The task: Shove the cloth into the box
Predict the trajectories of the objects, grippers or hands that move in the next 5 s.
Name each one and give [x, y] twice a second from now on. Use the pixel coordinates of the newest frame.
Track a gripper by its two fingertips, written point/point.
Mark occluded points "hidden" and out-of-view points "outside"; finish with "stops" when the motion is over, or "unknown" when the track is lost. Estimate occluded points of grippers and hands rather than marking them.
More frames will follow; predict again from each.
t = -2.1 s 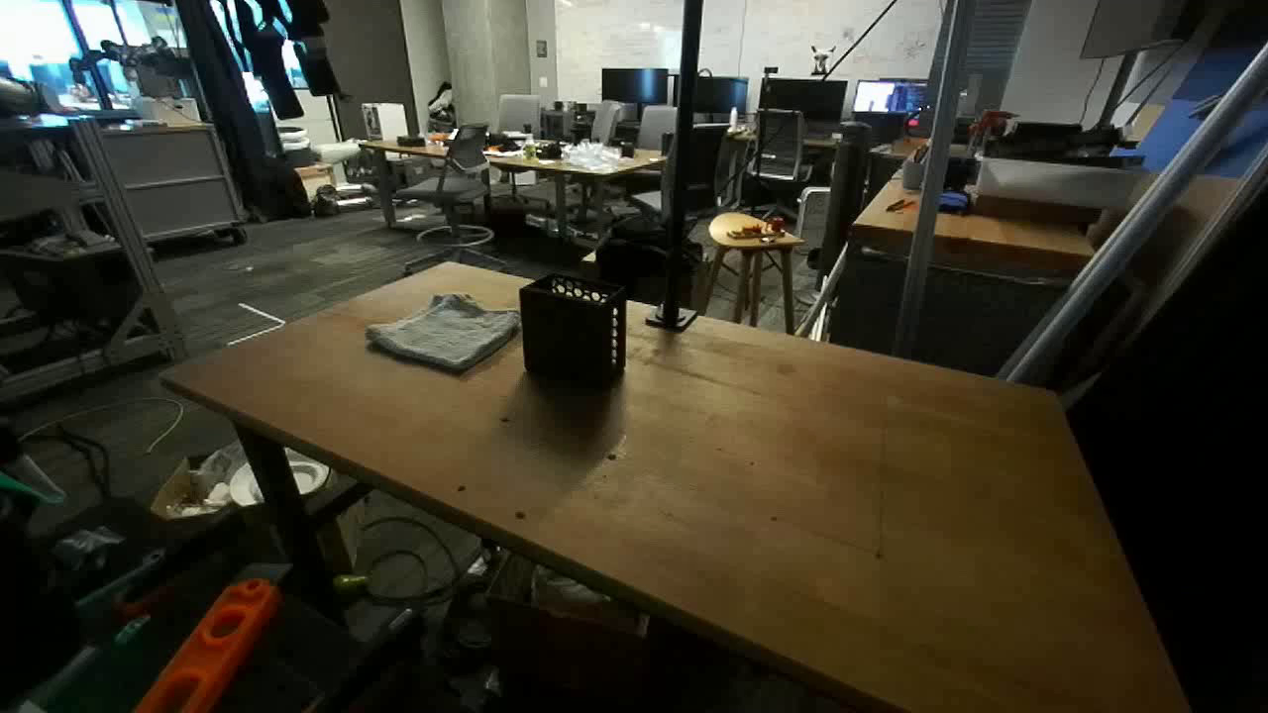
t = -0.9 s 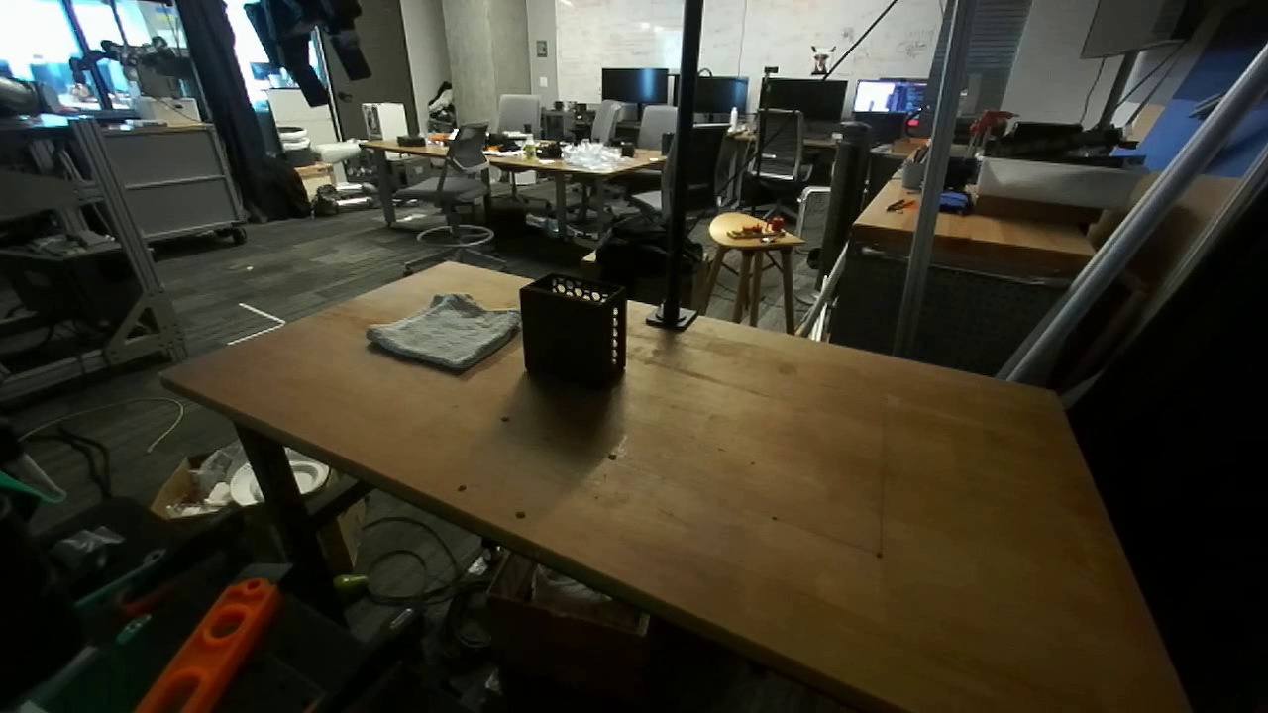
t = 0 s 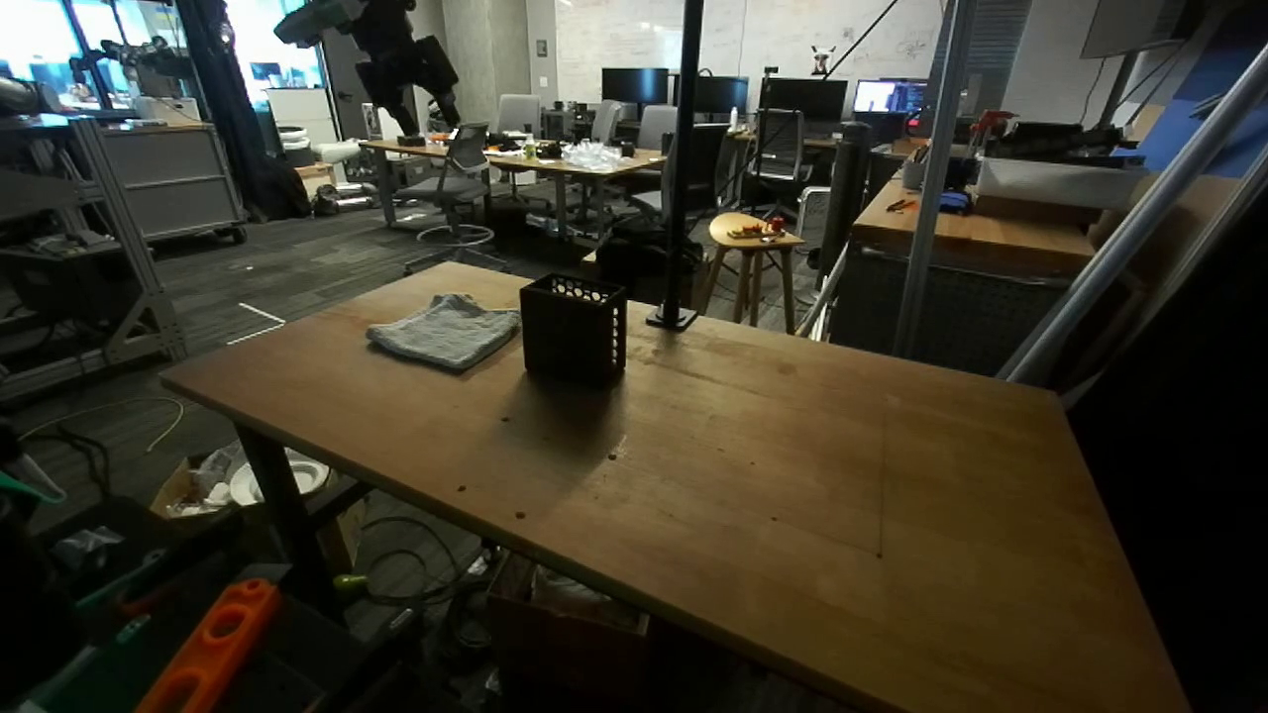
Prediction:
grey cloth: [446, 331] [446, 331] [446, 331] [446, 331] [446, 331] [446, 331] [442, 333] [427, 333] [418, 335] [418, 336] [441, 300]
gripper: [456, 122]/[415, 132] [475, 194]/[435, 196] [476, 240]/[434, 238] [474, 269]/[430, 265] [470, 295]/[425, 293] [483, 319]/[437, 318] [474, 337]/[427, 335] [460, 340]/[415, 337] [435, 342]/[417, 341] [422, 334]/[411, 333] [432, 297]/[422, 296]

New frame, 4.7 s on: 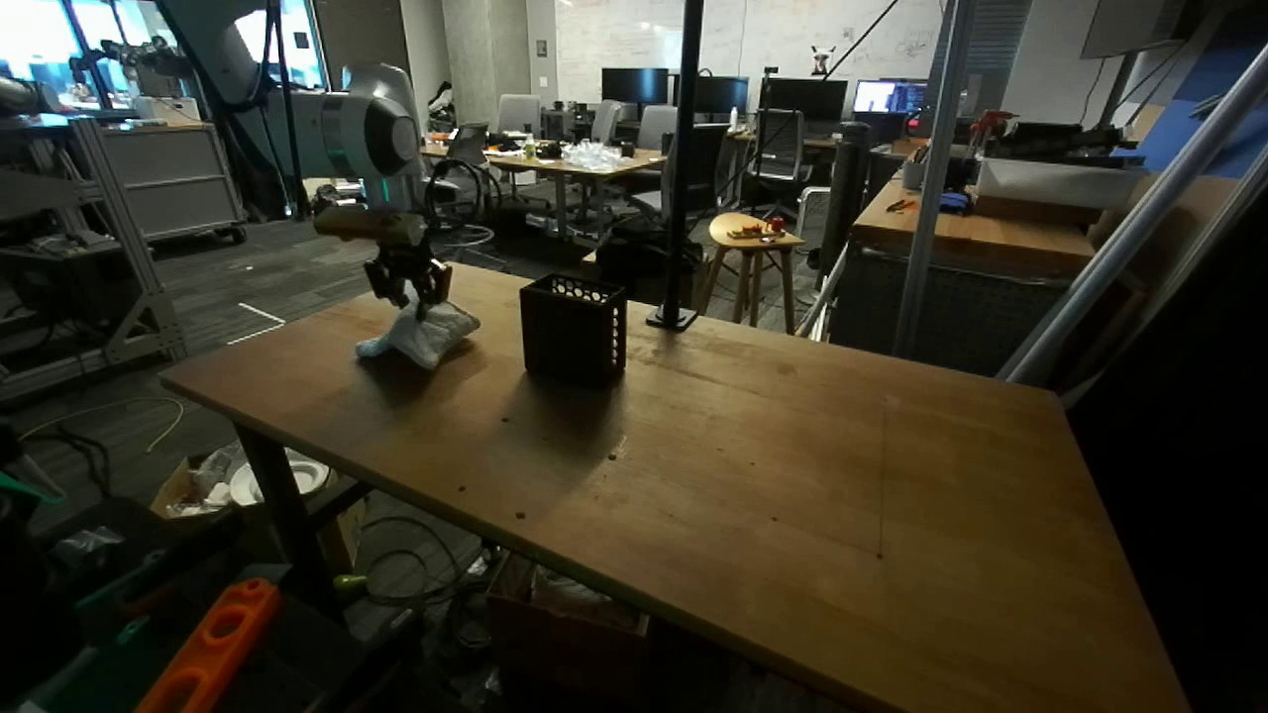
grey cloth: [420, 333] [461, 273] [513, 242] [555, 228] [578, 243] [590, 270] [588, 273] [585, 276] [582, 280] [574, 285] [567, 289]
gripper: [422, 323]/[411, 322] [459, 262]/[449, 262] [518, 212]/[509, 214] [554, 212]/[545, 215] [577, 228]/[568, 230] [590, 262]/[580, 262] [584, 286]/[574, 286] [584, 284]/[574, 283] [577, 271]/[566, 271] [557, 279]/[545, 278] [561, 286]/[549, 286]

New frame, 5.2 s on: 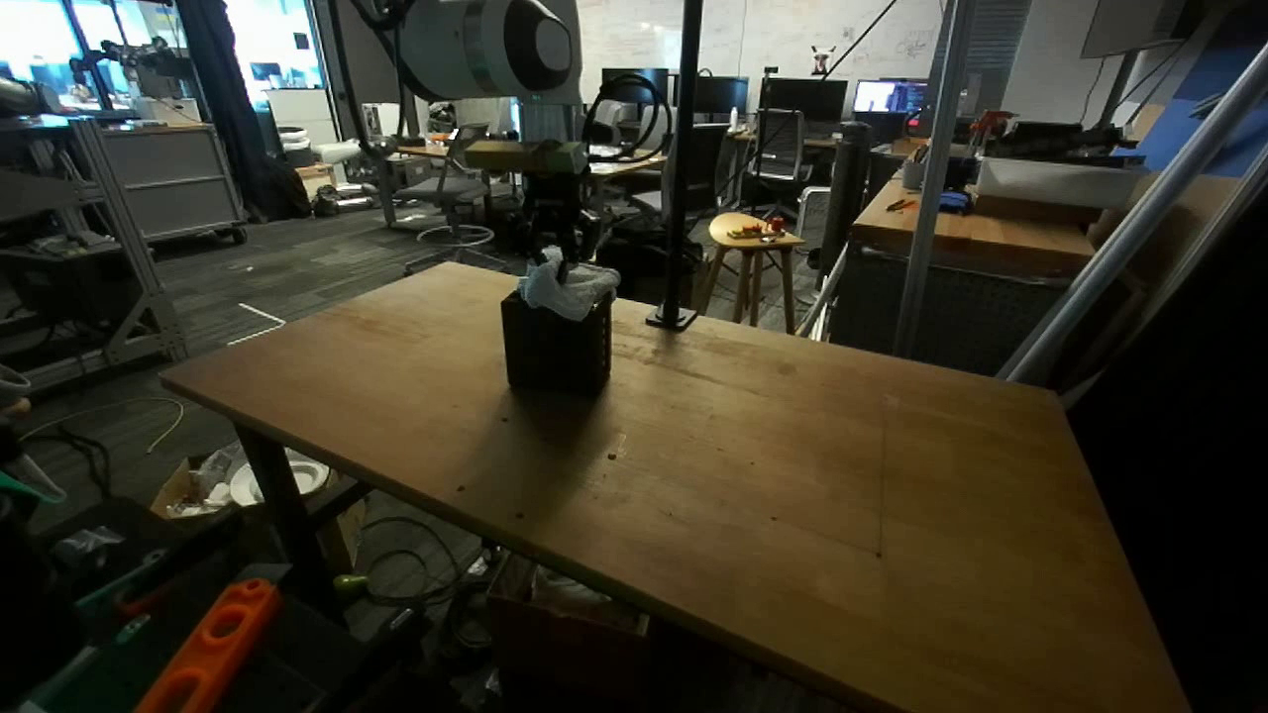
grey cloth: [567, 289] [557, 289] [527, 291] [523, 290] [520, 290] stops
black perforated box: [557, 341] [555, 334] [533, 325] [528, 328] [523, 332] stops
gripper: [562, 289]/[551, 288] [551, 296]/[539, 296] [515, 317]/[503, 316] [493, 322]/[481, 320] [505, 315]/[493, 313] [519, 279]/[493, 276] [522, 230]/[469, 229] [491, 240]/[465, 241] [484, 244]/[484, 244] [508, 242]/[507, 242] [520, 258]/[520, 258]

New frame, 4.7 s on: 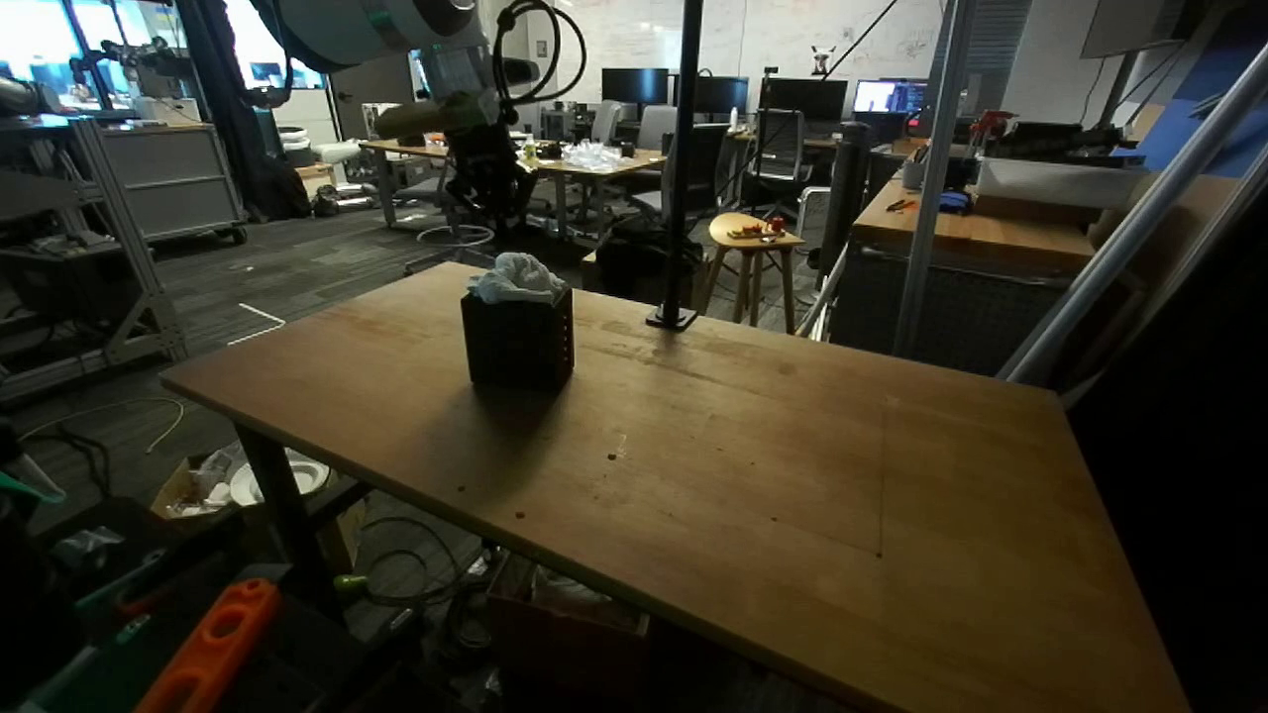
grey cloth: [517, 287] [511, 291] [499, 297] [469, 313] [448, 328] [439, 333] [439, 323] [445, 302] [446, 291] stops
black perforated box: [519, 335] [513, 336] [501, 337] [470, 339] [447, 339] stops
gripper: [512, 245]/[512, 245] [517, 272]/[517, 272] [488, 311]/[488, 311] [462, 324]/[461, 324] [436, 343]/[435, 343] [427, 351]/[426, 351] [434, 327]/[433, 327] [462, 259]/[459, 258] [481, 227]/[454, 225] [488, 191]/[440, 191] [471, 193]/[422, 191]

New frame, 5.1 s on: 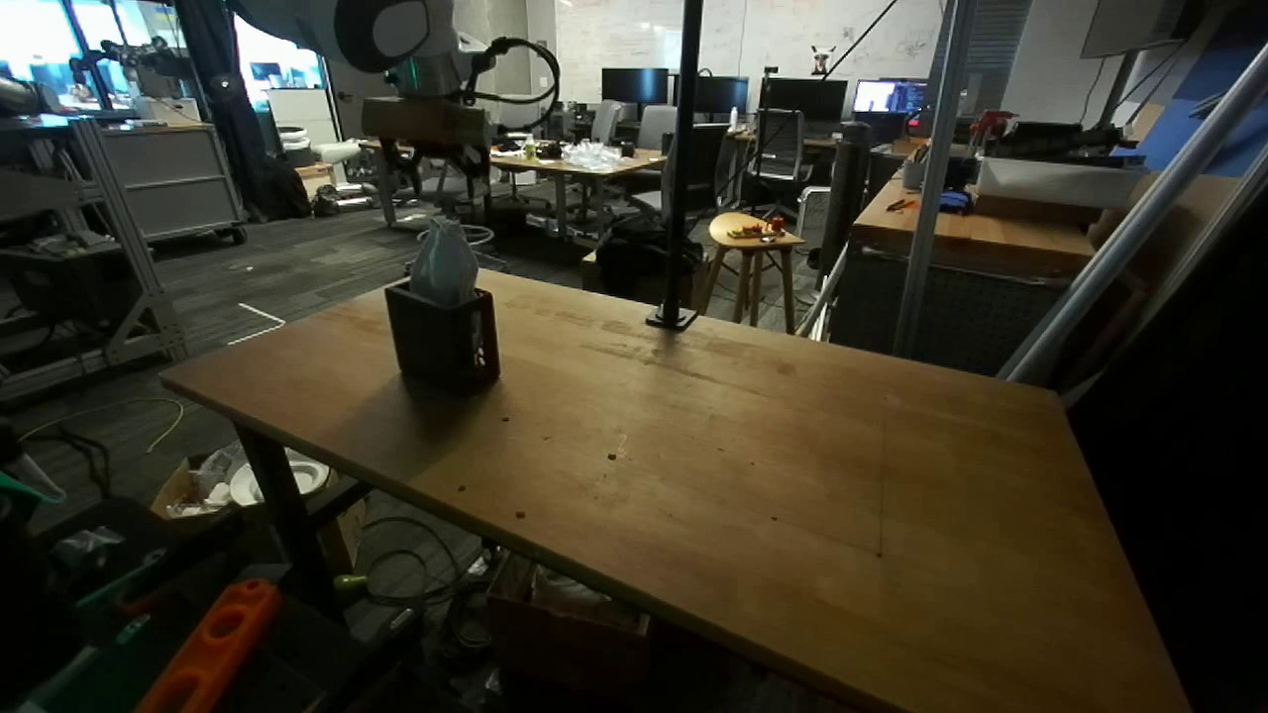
grey cloth: [446, 291] [446, 291] [446, 291] [446, 291] [446, 291] [446, 291] [446, 294] [446, 304] [426, 313] [405, 319] [392, 319]
black perforated box: [442, 335] [442, 335] [442, 335] [442, 335] [442, 335] [442, 335] [442, 335] [442, 333] [429, 348] [412, 362] [396, 364]
gripper: [470, 195]/[421, 192] [477, 210]/[428, 205] [480, 231]/[430, 227] [475, 240]/[425, 235] [471, 243]/[425, 238] [462, 253]/[427, 249] [448, 255]/[441, 254] [451, 269]/[443, 268] [432, 289]/[424, 289] [393, 276]/[385, 276] [385, 275]/[378, 275]

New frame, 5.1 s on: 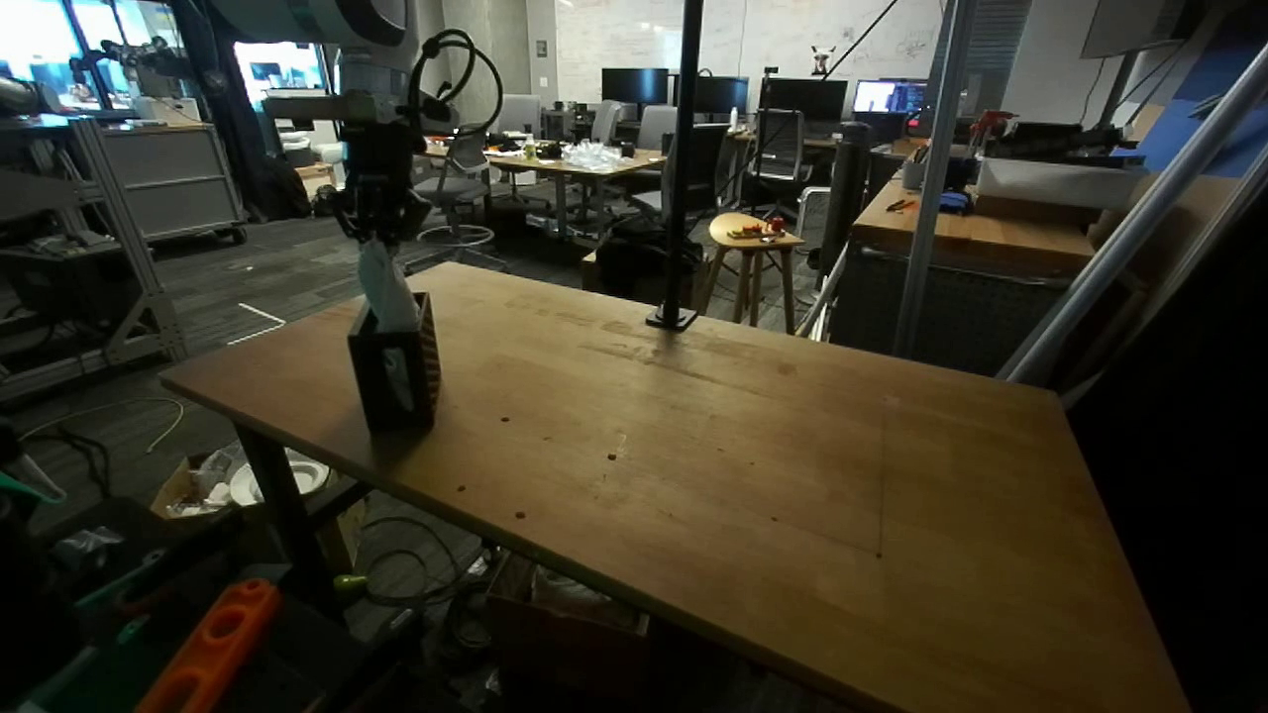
grey cloth: [392, 319] [392, 321] [392, 325] [391, 335] [390, 345] [392, 353] [394, 362] [396, 370] [395, 373] [398, 377] [402, 384]
gripper: [385, 277]/[378, 276] [392, 278]/[387, 277] [395, 291]/[390, 290] [389, 307]/[385, 306] [386, 322]/[383, 321] [392, 332]/[389, 330] [393, 351]/[391, 349] [389, 368]/[388, 366] [388, 369]/[385, 363] [392, 362]/[382, 352] [393, 343]/[381, 340]

